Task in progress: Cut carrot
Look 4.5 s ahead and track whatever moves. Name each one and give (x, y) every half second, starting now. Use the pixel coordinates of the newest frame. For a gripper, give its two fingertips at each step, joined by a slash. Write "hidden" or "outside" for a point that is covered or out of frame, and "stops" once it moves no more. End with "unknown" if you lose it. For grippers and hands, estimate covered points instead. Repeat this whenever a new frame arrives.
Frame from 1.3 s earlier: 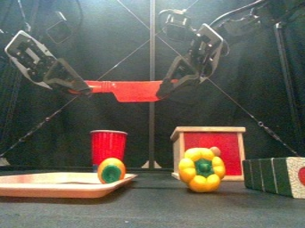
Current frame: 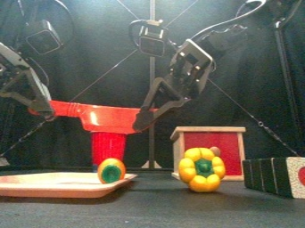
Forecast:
red plastic knife: (99, 118) (97, 126) (95, 134) (93, 142) (93, 144) (92, 147) (90, 150) (88, 154) (86, 160) (86, 160)
left gripper: (51, 118)/(55, 116) (49, 126)/(53, 124) (47, 135)/(51, 133) (45, 144)/(49, 142) (44, 146)/(48, 144) (42, 149)/(47, 147) (41, 152)/(46, 150) (38, 156)/(44, 154) (35, 161)/(41, 159) (35, 161)/(41, 159)
right gripper: (134, 129)/(138, 127) (134, 138)/(138, 136) (134, 146)/(138, 144) (133, 155)/(138, 153) (133, 157)/(137, 156) (132, 161)/(137, 159) (131, 164)/(136, 162) (130, 170)/(134, 168) (129, 177)/(134, 174) (130, 177)/(134, 175)

